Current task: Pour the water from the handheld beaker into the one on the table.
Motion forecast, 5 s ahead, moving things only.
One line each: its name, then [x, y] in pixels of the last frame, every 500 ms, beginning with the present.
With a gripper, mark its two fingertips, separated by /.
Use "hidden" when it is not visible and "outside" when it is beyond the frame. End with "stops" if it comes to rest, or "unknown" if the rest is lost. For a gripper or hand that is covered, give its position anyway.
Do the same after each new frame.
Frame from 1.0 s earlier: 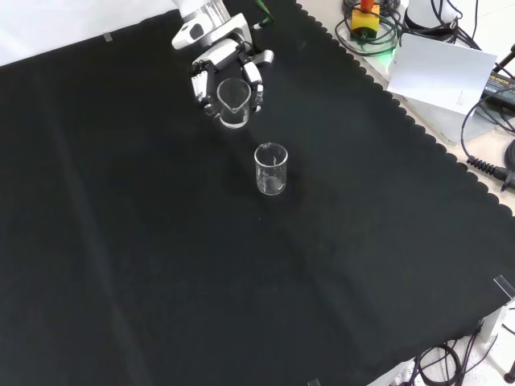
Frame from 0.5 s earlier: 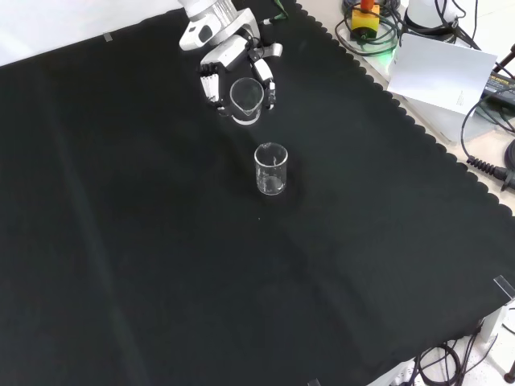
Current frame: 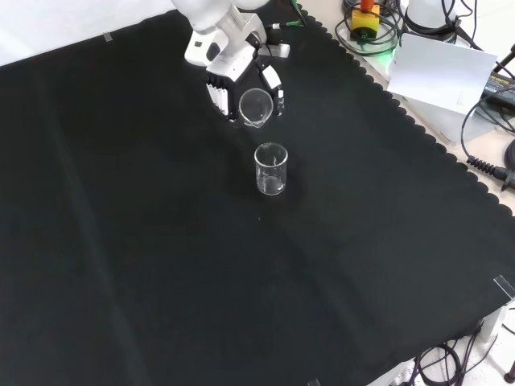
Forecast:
clear glass beaker: [255, 109] [265, 115] [266, 120] [265, 121] [263, 121] [264, 122] [266, 123] [268, 125] [269, 127] stops
black and white robot gripper: [235, 123]/[278, 113] [245, 131]/[287, 117] [248, 137]/[290, 121] [245, 138]/[288, 120] [243, 138]/[286, 120] [245, 140]/[288, 120] [247, 141]/[290, 120] [249, 144]/[292, 122] [250, 146]/[293, 123] stops

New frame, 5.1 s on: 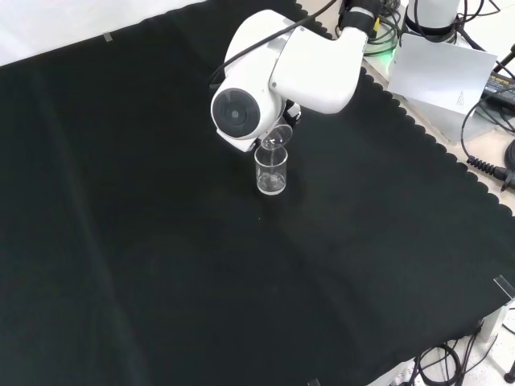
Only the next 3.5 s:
clear glass beaker: [271, 129] [272, 130] [272, 131] [273, 131] [271, 128] [269, 122] [265, 116] [261, 110]
black and white robot gripper: [253, 148]/[295, 123] [253, 150]/[296, 125] [254, 150]/[297, 125] [254, 149]/[297, 124] [253, 147]/[296, 123] [249, 141]/[294, 117] [245, 134]/[289, 114] [241, 127]/[284, 110]

